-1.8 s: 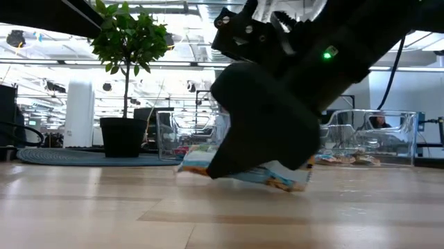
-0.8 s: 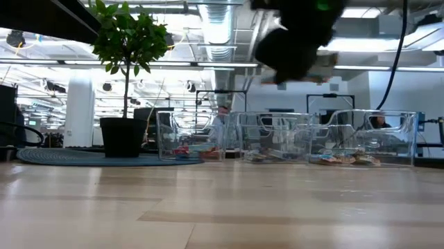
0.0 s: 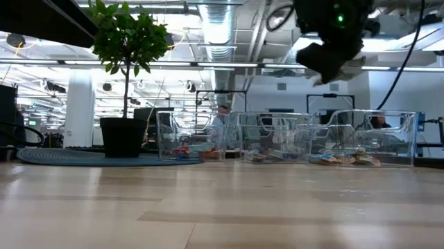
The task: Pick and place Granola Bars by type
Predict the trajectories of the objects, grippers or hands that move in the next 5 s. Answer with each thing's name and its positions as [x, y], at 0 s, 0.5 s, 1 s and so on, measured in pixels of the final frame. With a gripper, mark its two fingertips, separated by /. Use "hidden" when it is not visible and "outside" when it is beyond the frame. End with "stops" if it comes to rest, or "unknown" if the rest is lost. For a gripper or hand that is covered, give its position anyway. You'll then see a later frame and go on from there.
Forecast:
blue and white granola bar: [340, 71] [353, 109] [366, 146] [369, 154] stops
robot's left gripper: [96, 34]/[92, 45] [102, 26]/[98, 37] [101, 28]/[97, 39] [112, 4]/[111, 15] outside outside outside outside outside outside outside
robot's right gripper: [324, 81]/[330, 76] [341, 101]/[348, 96] [346, 114]/[357, 105] [327, 98]/[339, 85] [324, 23]/[332, 13] outside outside outside outside outside outside

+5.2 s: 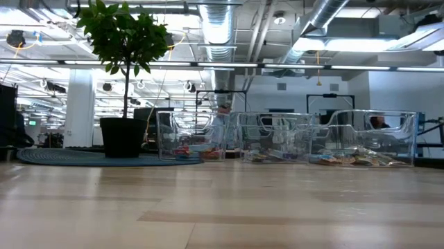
robot's left gripper: outside outside [106, 18]/[97, 11] [109, 15]/[100, 8] [119, 41]/[111, 36] [121, 62]/[113, 60] [122, 66]/[116, 63] stops
robot's right gripper: outside outside [360, 6]/[342, 21] [367, 11]/[349, 26] [363, 30]/[346, 43] [359, 47]/[343, 58] [356, 58]/[341, 68] stops

